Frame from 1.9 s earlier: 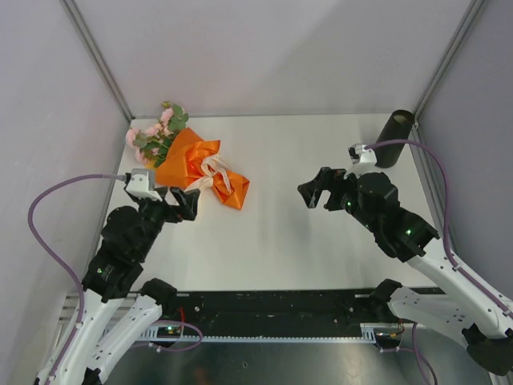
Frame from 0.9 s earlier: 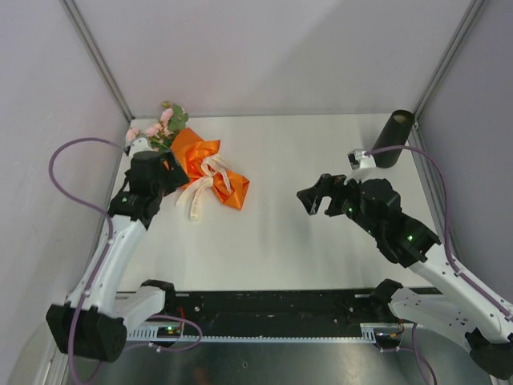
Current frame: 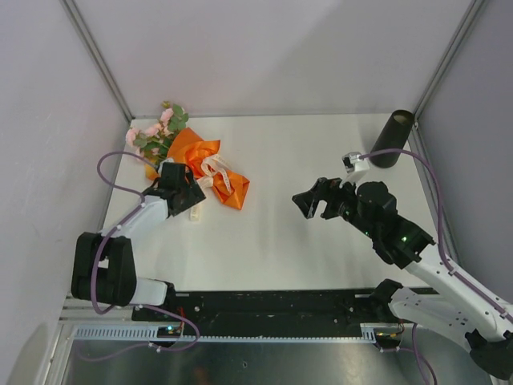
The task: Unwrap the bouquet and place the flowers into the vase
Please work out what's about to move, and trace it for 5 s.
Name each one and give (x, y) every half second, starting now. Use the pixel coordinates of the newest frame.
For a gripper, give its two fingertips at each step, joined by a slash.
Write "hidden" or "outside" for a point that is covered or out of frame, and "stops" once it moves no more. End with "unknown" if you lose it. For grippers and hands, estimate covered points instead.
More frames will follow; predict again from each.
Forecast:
pink flower bouquet in orange wrapping: (188, 159) (186, 161) (184, 162) (182, 167) (181, 169) (181, 169) (185, 171) (194, 174) (203, 177) (208, 179) (211, 180)
cream printed ribbon: (207, 180) (205, 183) (204, 185) (200, 192) (198, 195) (196, 196) (205, 197) (223, 198) (240, 199) (257, 198) (265, 202)
robot's left gripper: (185, 207)/(202, 197) (195, 210)/(202, 206) (204, 217)/(204, 217) (208, 227)/(208, 227) (201, 229)/(201, 229) (199, 231)/(199, 231) (198, 230)/(198, 230) (198, 229)/(198, 229) (202, 231)/(202, 231) (202, 225)/(202, 225) (202, 225)/(202, 225)
robot's right gripper: (294, 197)/(316, 192) (290, 194)/(311, 190) (274, 186)/(290, 184) (234, 189)/(246, 187) (200, 186)/(211, 185) (201, 192)/(214, 191) (212, 192)/(212, 192) (268, 178)/(268, 178) (314, 182)/(314, 182) (359, 180)/(359, 180) (395, 179)/(395, 179)

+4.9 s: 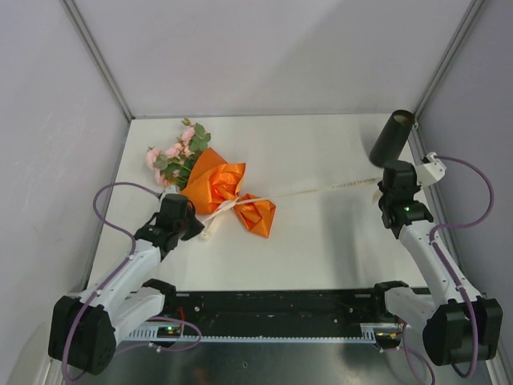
pink flower bouquet in orange wrapping: (211, 180) (212, 182) (212, 182) (212, 182) (212, 182) (212, 182) (212, 182) (212, 182) (209, 184) (203, 187) (197, 190)
cream printed ribbon: (267, 201) (256, 209) (254, 210) (254, 210) (254, 210) (255, 211) (254, 211) (253, 211) (246, 212) (233, 215) (220, 217)
robot's left gripper: (202, 225)/(202, 225) (203, 213)/(219, 206) (187, 212)/(202, 202) (197, 218)/(212, 209) (213, 217)/(227, 212) (220, 215)/(220, 215) (219, 215)/(219, 215) (213, 212)/(213, 212) (206, 213)/(206, 213) (165, 188)/(165, 188) (54, 179)/(54, 179)
robot's right gripper: (394, 179)/(394, 179) (341, 173)/(346, 175) (254, 190)/(268, 189) (250, 192)/(263, 190) (253, 191)/(267, 188) (255, 190)/(268, 188) (255, 191)/(268, 189) (254, 192)/(267, 190) (253, 193)/(266, 191) (253, 197)/(268, 194) (249, 208)/(263, 205)

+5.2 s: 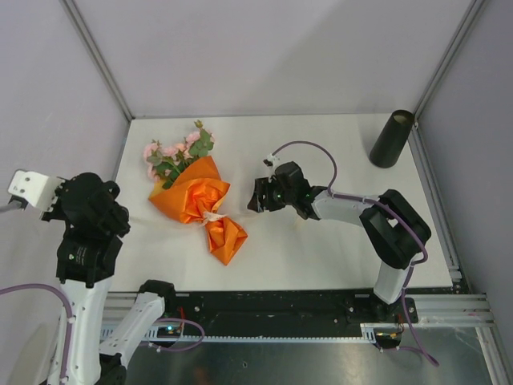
pink flower bouquet in orange wrapping: (195, 192) (195, 192) (195, 192) (215, 187) stops
cream printed ribbon: (214, 218) (217, 219) (220, 220) (234, 214) (235, 216) (237, 218) (237, 219) (236, 219) (236, 220) (236, 216) (236, 214)
robot's left gripper: (53, 189)/(54, 186) (122, 197)/(141, 180) (160, 210)/(179, 194) (189, 212)/(208, 202) (200, 207)/(219, 199) (199, 210)/(218, 201) (202, 216)/(216, 209) (209, 210)/(211, 208) stops
robot's right gripper: (249, 206)/(261, 204) (221, 211)/(234, 204) (225, 208)/(225, 208) (256, 202)/(256, 202) (232, 218)/(232, 218) (243, 203)/(247, 202) (246, 205)/(250, 201) (235, 209)/(238, 204) (236, 209)/(236, 208) (240, 200)/(240, 200) (240, 203)/(240, 203)

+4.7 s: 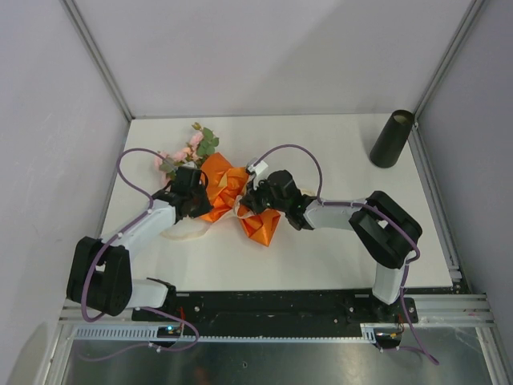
pink flower bouquet in orange wrapping: (218, 186) (220, 188) (220, 190) (220, 190) (220, 189) (220, 188) (221, 186) (221, 185) (225, 187) (228, 189) (230, 189)
cream printed ribbon: (236, 213) (236, 215) (236, 218) (236, 217) (236, 217) (236, 215) (236, 213) (236, 212) (238, 218) (240, 225) (241, 227)
robot's left gripper: (209, 209)/(209, 209) (209, 211)/(209, 211) (210, 211)/(210, 211) (211, 211)/(211, 211) (211, 211)/(211, 211) (211, 210)/(211, 210) (210, 211)/(210, 211) (211, 209)/(211, 209) (211, 198)/(211, 198) (211, 202)/(211, 202) (215, 203)/(215, 203)
robot's right gripper: (241, 200)/(241, 200) (240, 205)/(240, 205) (237, 214)/(239, 212) (243, 211)/(246, 207) (241, 210)/(241, 210) (251, 204)/(251, 204) (246, 203)/(246, 203) (269, 190)/(269, 190) (277, 189)/(277, 189) (262, 204)/(269, 197) (255, 214)/(263, 205)

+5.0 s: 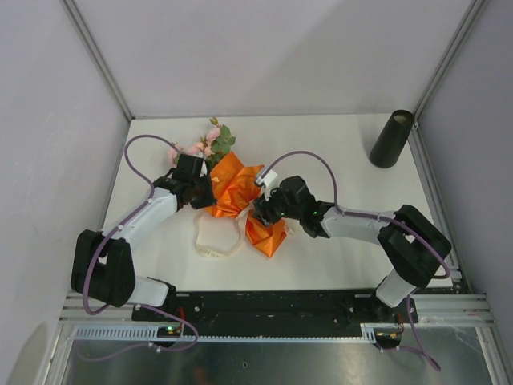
cream printed ribbon: (241, 227) (247, 219) (250, 215) (252, 215) (254, 215) (258, 212) (264, 209) (269, 211) stops
robot's right gripper: (252, 215)/(260, 205) (245, 212)/(254, 198) (248, 200)/(248, 200) (251, 198)/(251, 198) (258, 198)/(258, 198) (261, 198)/(261, 198) (275, 193)/(275, 193) (287, 187)/(296, 187) (255, 197)/(268, 201) (250, 197)/(260, 204) (257, 200)/(258, 201)

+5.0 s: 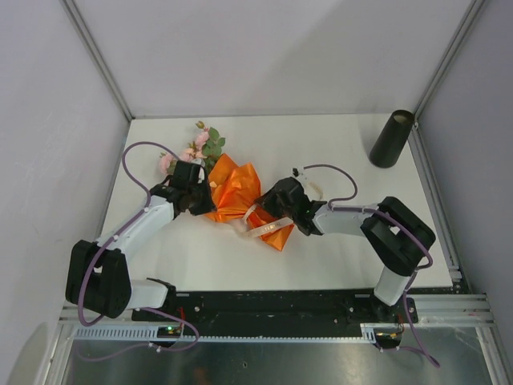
pink flower bouquet in orange wrapping: (228, 188) (225, 189) (223, 190) (220, 189) stops
cream printed ribbon: (270, 216) (265, 205) (269, 198) (292, 194) (318, 187) (318, 198) (307, 225) (311, 226) (310, 226) (309, 227) (320, 224)
robot's left gripper: (216, 209)/(216, 209) (211, 210)/(211, 210) (205, 212)/(205, 212) (200, 205)/(200, 205) (197, 206)/(197, 206) (199, 206)/(199, 206) (203, 206)/(203, 206) (206, 208)/(206, 208) (206, 208)/(206, 208) (205, 208)/(205, 208) (200, 206)/(200, 206)
robot's right gripper: (257, 200)/(258, 201) (264, 180)/(264, 180) (307, 154)/(307, 154) (351, 157)/(351, 157) (403, 135)/(403, 135) (396, 134)/(396, 134) (306, 208)/(313, 211) (290, 222)/(301, 232) (283, 228)/(290, 242) (280, 228)/(285, 242) (293, 232)/(293, 232)

